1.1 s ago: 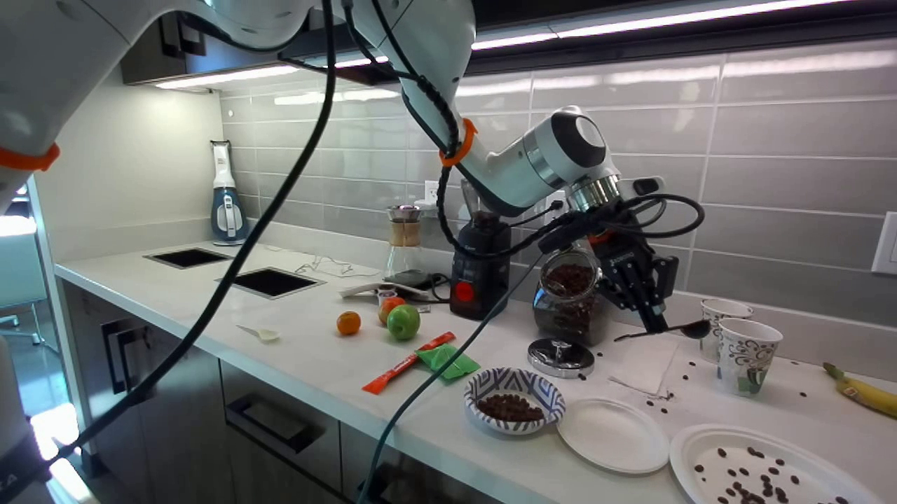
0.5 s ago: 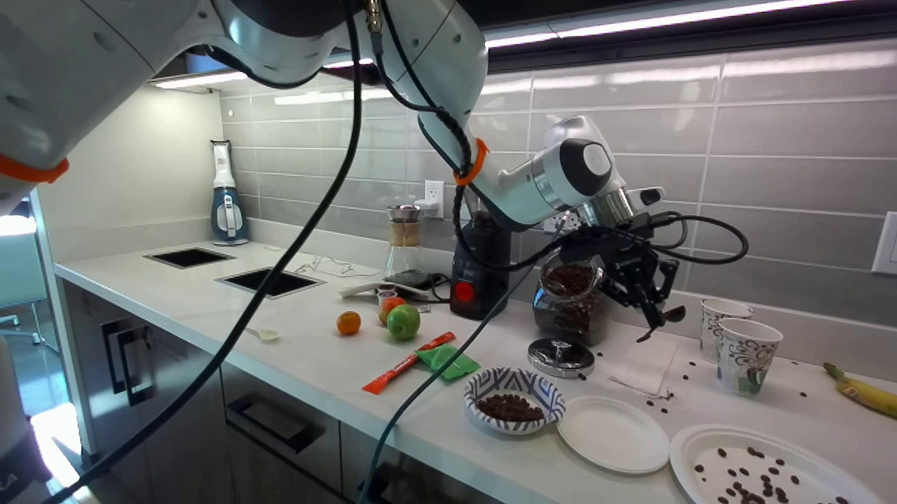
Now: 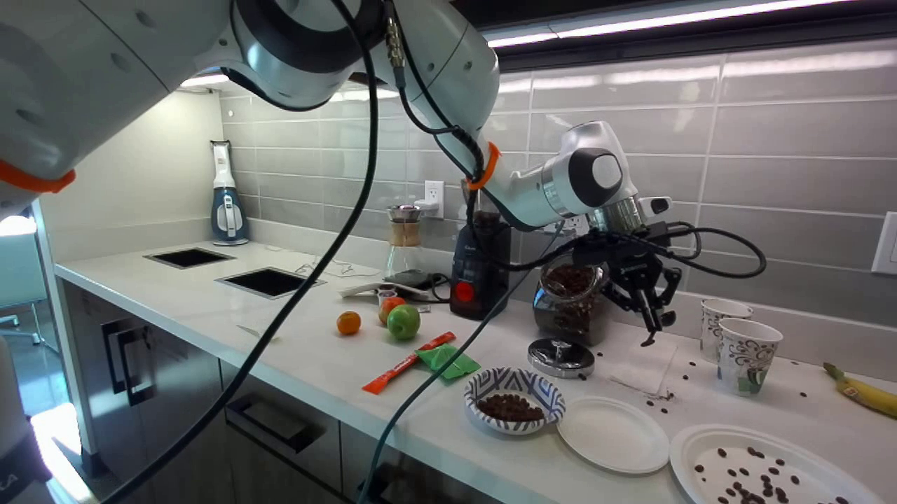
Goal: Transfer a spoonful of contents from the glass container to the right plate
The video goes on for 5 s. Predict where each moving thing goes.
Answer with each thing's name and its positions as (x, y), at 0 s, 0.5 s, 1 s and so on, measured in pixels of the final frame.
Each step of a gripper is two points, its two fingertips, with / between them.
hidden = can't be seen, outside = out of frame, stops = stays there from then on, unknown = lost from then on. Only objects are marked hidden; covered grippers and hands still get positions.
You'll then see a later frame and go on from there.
black measuring spoon: (659, 329) (651, 341) (636, 343) (635, 344) (634, 347) (637, 351) (638, 359) stops
gripper: (660, 329)/(655, 329) (653, 345)/(648, 345) (640, 346)/(635, 345) (638, 348)/(633, 348) (635, 352)/(630, 351) (641, 354)/(636, 353) (641, 361)/(637, 360) (658, 357)/(628, 351) (668, 354)/(614, 342) (685, 343)/(626, 339) (694, 331)/(632, 328)

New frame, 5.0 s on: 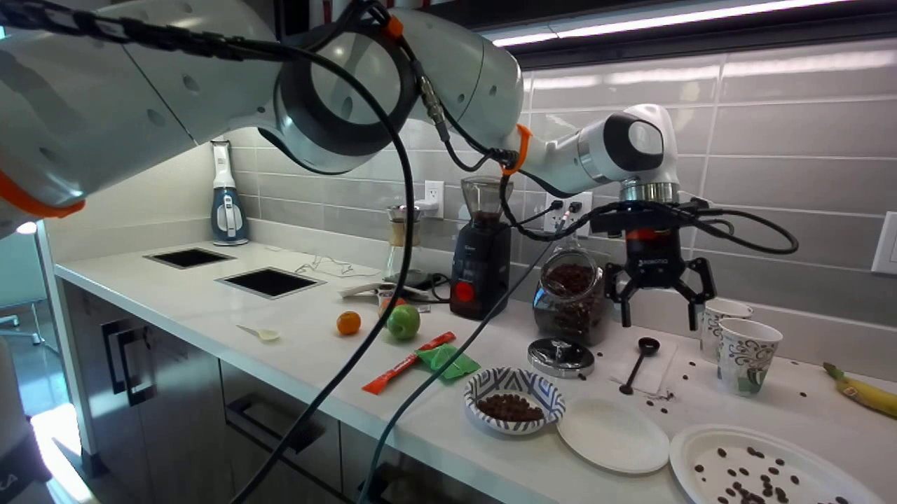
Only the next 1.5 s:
gripper: (694, 331)/(632, 328) (702, 348)/(637, 345) (682, 363)/(619, 363) (669, 343)/(607, 345)

